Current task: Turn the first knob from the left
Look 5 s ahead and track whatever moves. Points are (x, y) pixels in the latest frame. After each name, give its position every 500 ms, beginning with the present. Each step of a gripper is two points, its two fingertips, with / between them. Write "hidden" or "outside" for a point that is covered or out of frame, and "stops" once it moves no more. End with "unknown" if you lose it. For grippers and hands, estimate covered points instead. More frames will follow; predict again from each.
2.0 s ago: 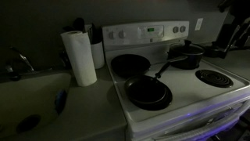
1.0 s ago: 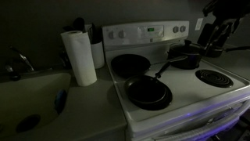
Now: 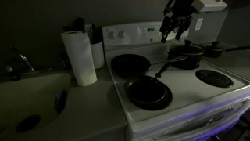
gripper: (176, 40)/(163, 42) (168, 38)/(156, 40) (150, 38)/(139, 40) (132, 33)/(122, 36) (127, 31)/(117, 33) (123, 33)/(112, 33) (116, 31)/(105, 31) (113, 21)/(104, 19) (112, 24)/(109, 24) (112, 30)/(112, 30) (109, 32)/(109, 32)

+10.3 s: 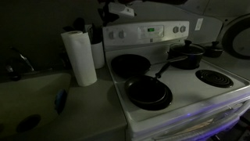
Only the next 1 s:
gripper: (105, 25)/(105, 25) (106, 21)/(106, 21) (108, 20)/(102, 20)

